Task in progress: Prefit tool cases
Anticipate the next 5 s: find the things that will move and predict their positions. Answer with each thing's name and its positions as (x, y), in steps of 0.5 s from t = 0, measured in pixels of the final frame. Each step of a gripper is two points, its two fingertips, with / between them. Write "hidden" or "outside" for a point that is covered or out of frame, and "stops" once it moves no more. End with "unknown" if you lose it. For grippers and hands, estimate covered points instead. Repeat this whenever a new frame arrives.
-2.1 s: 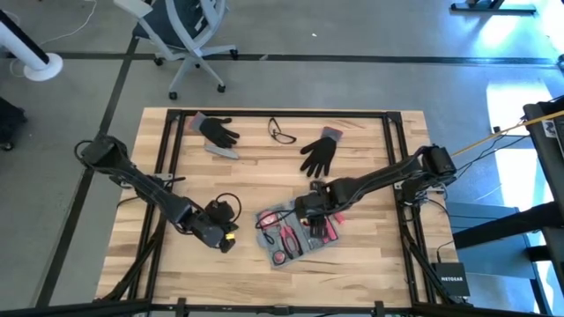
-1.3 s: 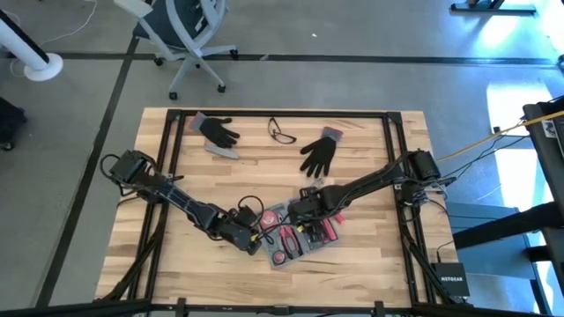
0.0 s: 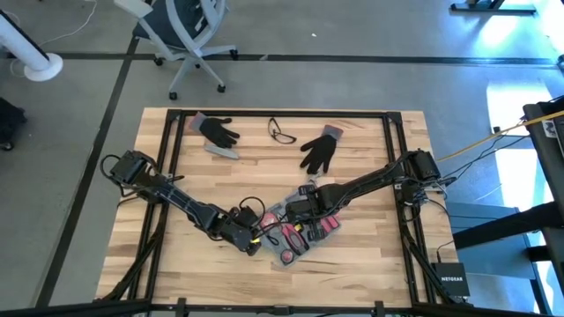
robot's left gripper: (259, 231)/(259, 231) (259, 231)/(259, 231) (255, 229)/(255, 229) (255, 229)/(255, 229) (255, 228)/(255, 228) (255, 228)/(255, 228) (255, 228)/(255, 228) (254, 229)/(254, 229) (254, 232)/(254, 232) (265, 242)/(265, 242) (268, 240)/(268, 240)
robot's right gripper: (305, 217)/(305, 216) (309, 215)/(309, 215) (313, 216)/(313, 215) (310, 222)/(308, 207) (307, 222)/(305, 207) (305, 219)/(305, 218) (308, 216)/(308, 216) (305, 210)/(305, 210) (314, 200)/(314, 200) (314, 209)/(312, 200) (316, 215)/(312, 202)

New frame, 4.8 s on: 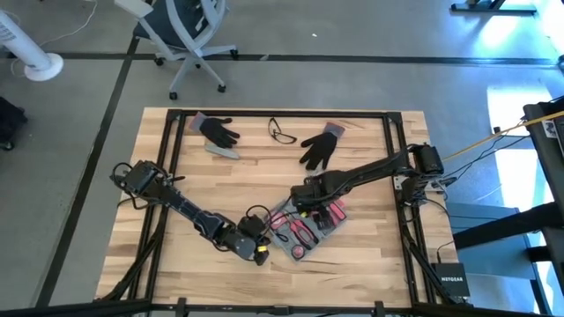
robot's left gripper: (268, 242)/(268, 242) (268, 241)/(268, 241) (268, 240)/(268, 240) (269, 240)/(269, 240) (252, 221)/(252, 221) (244, 222)/(244, 222) (243, 224)/(243, 224) (243, 225)/(243, 225) stops
robot's right gripper: (316, 216)/(312, 202) (313, 213)/(310, 203) (311, 210)/(309, 202) (312, 205)/(310, 197) (292, 223)/(293, 215) (278, 233)/(283, 227) (276, 237)/(285, 228) (283, 216)/(291, 205) (279, 232)/(279, 232) (277, 223)/(277, 223) (279, 234)/(279, 234)

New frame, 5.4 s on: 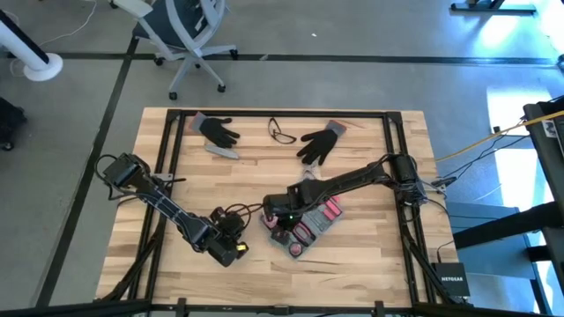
open gray tool case with pink tools: (301, 216) (304, 225) (305, 227) (306, 227) (307, 227) (308, 226) (308, 226) (306, 226) (302, 225) (288, 209) (288, 210)
robot's left gripper: (245, 228)/(245, 228) (245, 228)/(245, 228) (249, 241)/(249, 241) (261, 240)/(261, 240) (266, 238)/(266, 238) (255, 222)/(255, 222) (236, 207)/(236, 207) (244, 219)/(245, 219) (241, 225)/(241, 225) (235, 230)/(235, 230) (235, 230)/(235, 230)
robot's right gripper: (283, 229)/(283, 229) (290, 242)/(290, 242) (289, 238)/(289, 238) (283, 244)/(283, 244) (289, 243)/(289, 243) (281, 215)/(281, 215) (329, 222)/(329, 222) (332, 248)/(332, 248) (312, 261)/(312, 261) (282, 246)/(282, 246) (285, 222)/(285, 222)

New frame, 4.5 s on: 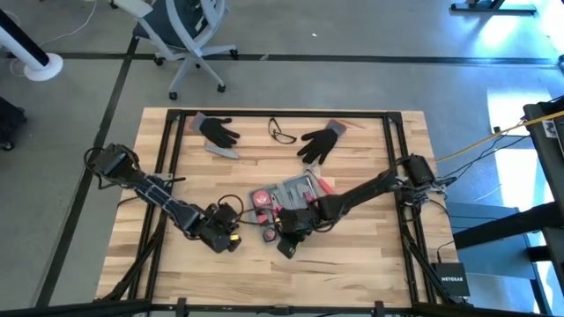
hammer with pink handle: (323, 184) (323, 184) (323, 184) (323, 184) (323, 184) (328, 184) (332, 185) (337, 184) (339, 183) (342, 186) (339, 197)
robot's left gripper: (235, 230)/(235, 230) (235, 230)/(235, 230) (243, 223)/(243, 223) stops
robot's right gripper: (282, 246)/(282, 246) (285, 222)/(285, 222) (324, 177)/(324, 177) (327, 184)/(331, 179) (323, 190)/(331, 178) (330, 186)/(332, 183) (346, 184)/(346, 183) (337, 191)/(337, 191) (330, 184)/(335, 175) (332, 185)/(333, 184) (339, 194)/(340, 194)

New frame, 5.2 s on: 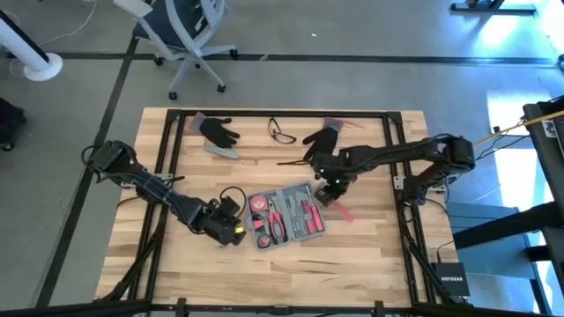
hammer with pink handle: (335, 203) (321, 203) (308, 202) (300, 203) (302, 206) (303, 208) (303, 208) (303, 208) (302, 210) (299, 216) (295, 218)
robot's left gripper: (241, 222)/(241, 222) (234, 220)/(234, 220) (231, 223)/(231, 223) (230, 225)/(230, 225) (230, 224)/(230, 224) (230, 224)/(230, 224) (230, 224)/(230, 224) (230, 224)/(230, 224) (230, 224)/(230, 224) stops
robot's right gripper: (329, 200)/(330, 200) (302, 207)/(303, 207) (293, 207)/(294, 206) (296, 191)/(296, 190) (298, 195)/(299, 195) (300, 198)/(300, 198) (296, 201)/(302, 200) (304, 198)/(305, 198) (305, 197)/(305, 197) (306, 211)/(306, 211) (297, 197)/(297, 197)

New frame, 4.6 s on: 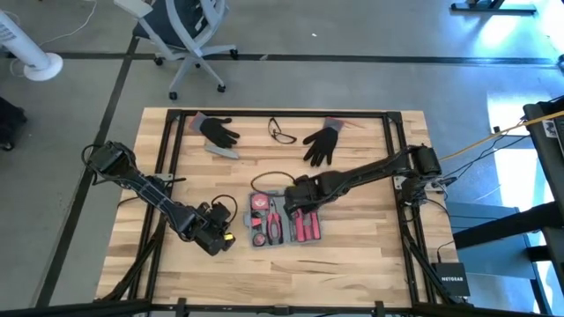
robot's left gripper: (230, 226)/(230, 226) (233, 228)/(233, 228) (233, 228)/(233, 228) (237, 233)/(237, 233) (241, 231)/(241, 231) (242, 230)/(242, 230) (242, 230)/(242, 230) (242, 231)/(242, 231) stops
robot's right gripper: (304, 208)/(304, 208) (297, 197)/(297, 197) (289, 198)/(289, 198) (302, 212)/(302, 212) (296, 213)/(296, 213) (295, 214)/(295, 214) (299, 195)/(299, 195) (315, 194)/(316, 193) (299, 212)/(308, 205) (311, 232)/(320, 226) (313, 230)/(323, 228)

